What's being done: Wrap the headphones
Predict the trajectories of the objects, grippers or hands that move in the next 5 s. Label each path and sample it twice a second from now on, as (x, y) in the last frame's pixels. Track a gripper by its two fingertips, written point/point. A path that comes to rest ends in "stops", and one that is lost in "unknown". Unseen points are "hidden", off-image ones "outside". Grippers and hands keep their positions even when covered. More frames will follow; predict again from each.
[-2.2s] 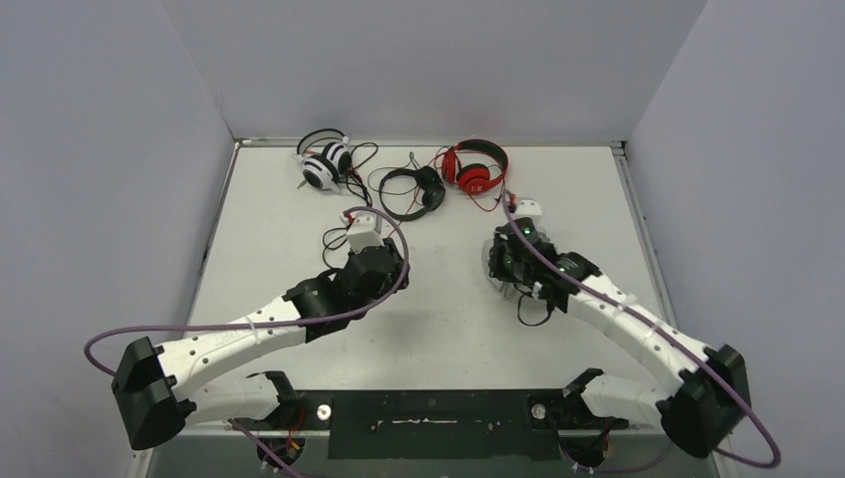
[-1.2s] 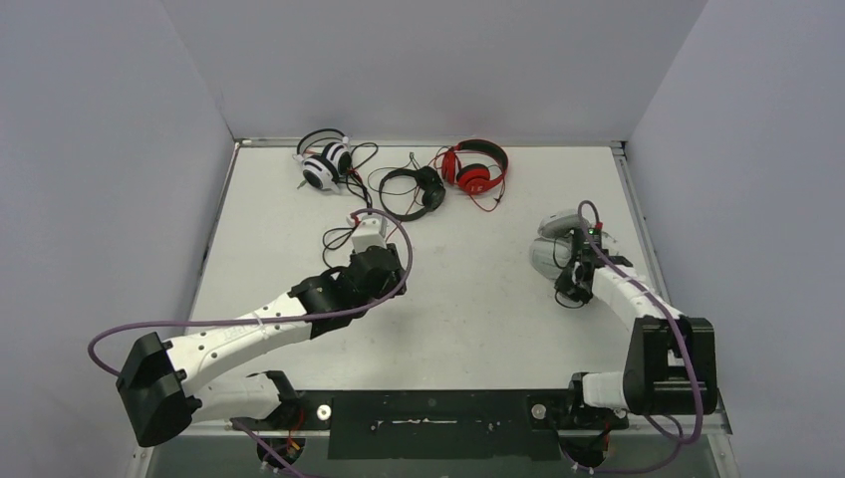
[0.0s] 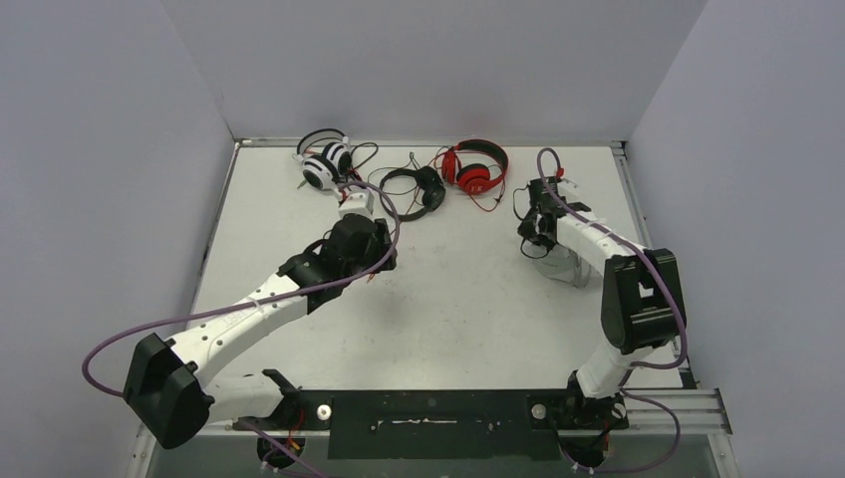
white and black headphones: (323, 160) (323, 160) (323, 160) (324, 157) (324, 171) (365, 248) (388, 284) (393, 289) (396, 292) (402, 286) (407, 280)
light grey headphones: (565, 250) (590, 256) stops
robot's left gripper: (375, 253)/(393, 251) (372, 231)/(397, 226) (308, 220)/(340, 202) (295, 169)/(323, 150) (304, 179)/(318, 169) (319, 249)/(332, 237) (332, 273)/(355, 257) (347, 248)/(380, 247) (365, 254)/(391, 258) (378, 267)/(380, 267) (356, 267)/(391, 253)
robot's right gripper: (526, 236)/(528, 237) (542, 253)/(544, 254) (520, 237)/(524, 238) (493, 242)/(513, 244) (486, 240)/(512, 241) (490, 243)/(516, 244) (454, 270)/(483, 269) (416, 275)/(454, 279) (413, 282)/(448, 286) (431, 268)/(467, 274) (453, 256)/(489, 265)

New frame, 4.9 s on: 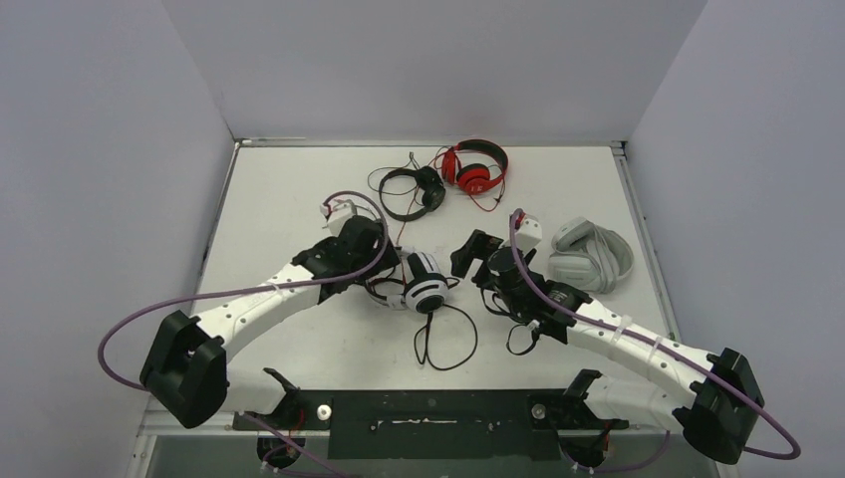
white and black headphones: (407, 280) (407, 280) (407, 280) (408, 272) (410, 262) (415, 259) (419, 264) (421, 266) (422, 268) stops
robot's left gripper: (358, 271)/(393, 256) (322, 256)/(357, 250) (362, 266)/(387, 271) (369, 273)/(377, 275) (367, 249)/(369, 249) (371, 244)/(373, 244) (375, 247)/(377, 248) (379, 241)/(381, 242) (381, 239)/(383, 241) (385, 241)/(387, 242) (386, 241)/(390, 244)
robot's right gripper: (452, 256)/(488, 265) (461, 255)/(497, 265) (463, 255)/(499, 265) (465, 258)/(502, 267) (457, 266)/(495, 269) (436, 252)/(476, 242) (426, 258)/(463, 245) (433, 258)/(465, 244) (442, 258)/(478, 245) (436, 265)/(468, 250) (447, 264)/(463, 257)

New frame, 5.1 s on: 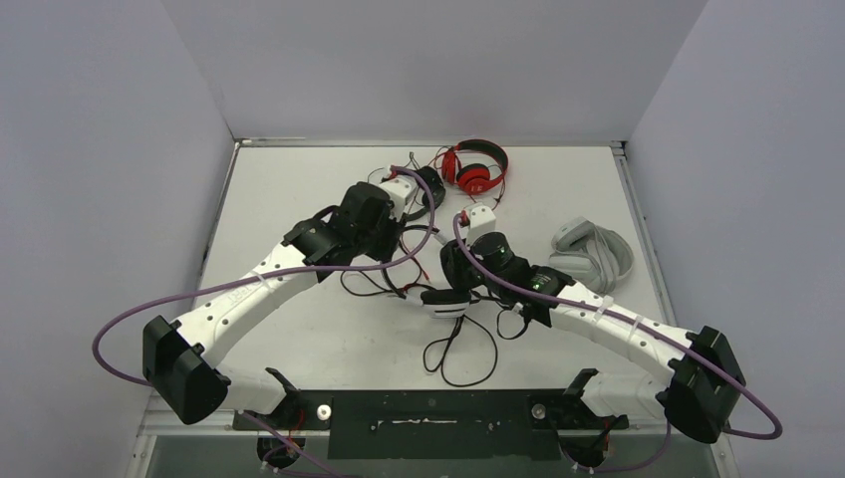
white and black headphones: (428, 271) (430, 273) (431, 274) (431, 275) (431, 276) (430, 276) (426, 277) (409, 248) (393, 187) (372, 133) (274, 111)
robot's left gripper: (385, 239)/(395, 245) (354, 231)/(395, 245) (361, 245)/(393, 256) (377, 256)/(400, 265) (381, 254)/(394, 260) (383, 254)/(390, 257) (380, 254)/(382, 255) (362, 242)/(365, 243) (330, 181)/(333, 180) (332, 127)/(335, 126) (197, 107)/(201, 105)
robot's right gripper: (450, 266)/(466, 259) (451, 266)/(467, 260) (449, 268)/(465, 262) (452, 270)/(468, 265) (450, 272)/(466, 266) (447, 272)/(463, 267) (436, 273)/(473, 259) (454, 254)/(494, 241) (463, 260)/(500, 241) (429, 261)/(463, 241) (474, 237)/(492, 235)

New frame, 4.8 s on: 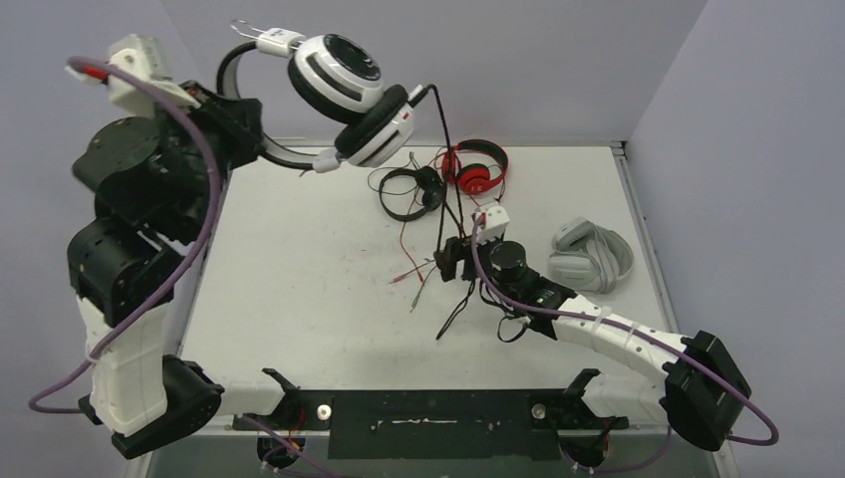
white and black headphones: (319, 102) (201, 137) (154, 161) (164, 169) (137, 178) (109, 173) (129, 155) (143, 130) (129, 98) (109, 78) (129, 88)
robot's left gripper: (251, 100)/(254, 99) (138, 161)/(141, 159) (105, 192)/(107, 189) (128, 181)/(131, 179) (76, 208)/(77, 206) (68, 200)/(69, 198) (103, 177)/(104, 175) (119, 151)/(120, 148) (106, 115)/(108, 112) (83, 100)/(84, 98) (95, 112)/(97, 109)
robot's right gripper: (437, 252)/(467, 241) (544, 213)/(550, 216) (581, 217)/(584, 221) (530, 151)/(534, 153) (626, 114)/(631, 119) (558, 103)/(587, 119) (511, 156)/(550, 162) (409, 231)/(434, 202) (397, 266)/(415, 238) (409, 270)/(428, 253) (439, 197)/(441, 196)

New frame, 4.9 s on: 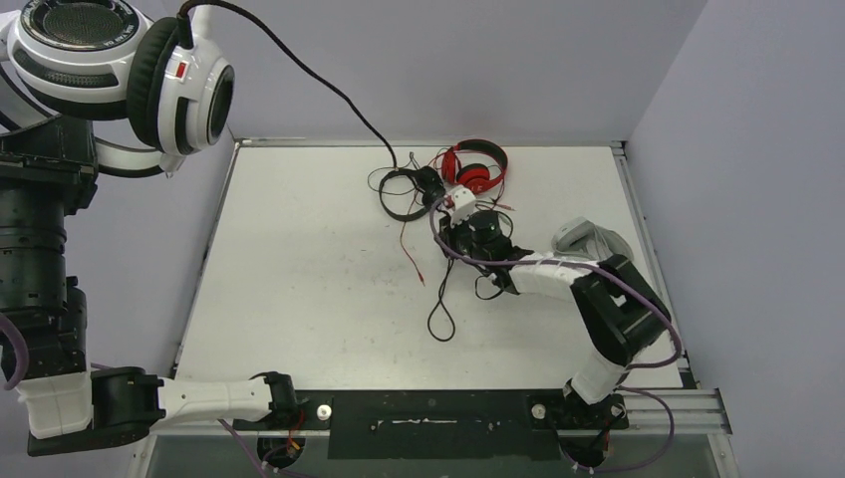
white and black headphones: (110, 82) (187, 108) (182, 106) (173, 103) (261, 126) (352, 178) (399, 220) (406, 245) (409, 246) (412, 250) (416, 256)
robot's left gripper: (81, 106)/(83, 103) (142, 123)/(144, 121) (138, 122)/(140, 119) (134, 122)/(136, 119) (198, 135)/(201, 133) (352, 188)/(355, 187) (358, 226)/(361, 226) (362, 240)/(364, 240) (357, 233)/(360, 233) (365, 238)/(368, 238) (373, 249)/(375, 250)
robot's right gripper: (434, 237)/(439, 234) (507, 29)/(512, 28) (569, 87)/(573, 88) (481, 87)/(485, 86) (538, 185)/(569, 193) (539, 201)/(579, 210) (467, 226)/(503, 212) (399, 240)/(436, 212) (433, 230)/(473, 209) (434, 240)/(473, 218) (444, 250)/(482, 229)

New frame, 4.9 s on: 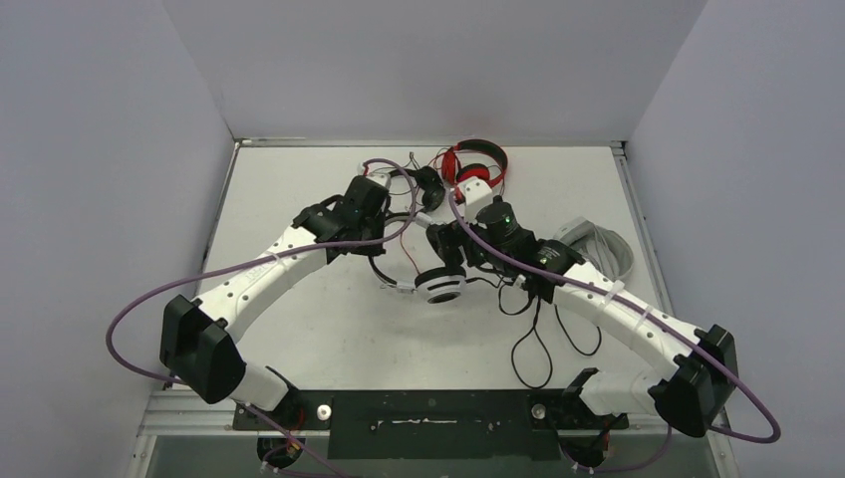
white and black headphones: (416, 257) (414, 247) (407, 249) (399, 248) (386, 233) (377, 238) (398, 240) (412, 224) (413, 188) (387, 147) (359, 160)
robot's left gripper: (374, 246)/(377, 247) (368, 248)/(371, 247) (364, 257)/(366, 256) (356, 256)/(359, 256) (339, 236)/(341, 236) (329, 238)/(332, 238) (355, 242)/(358, 242) (404, 238)/(405, 237) (418, 206)/(418, 205) (381, 173)/(382, 171) (309, 193)/(311, 191)
robot's right gripper: (442, 252)/(479, 231) (470, 246)/(512, 233) (481, 268)/(522, 262) (481, 265)/(522, 260) (478, 272)/(518, 263) (460, 267)/(495, 250) (463, 251)/(486, 238) (432, 261)/(450, 246) (415, 275)/(424, 264) (405, 301)/(409, 297) (386, 309)/(388, 307)

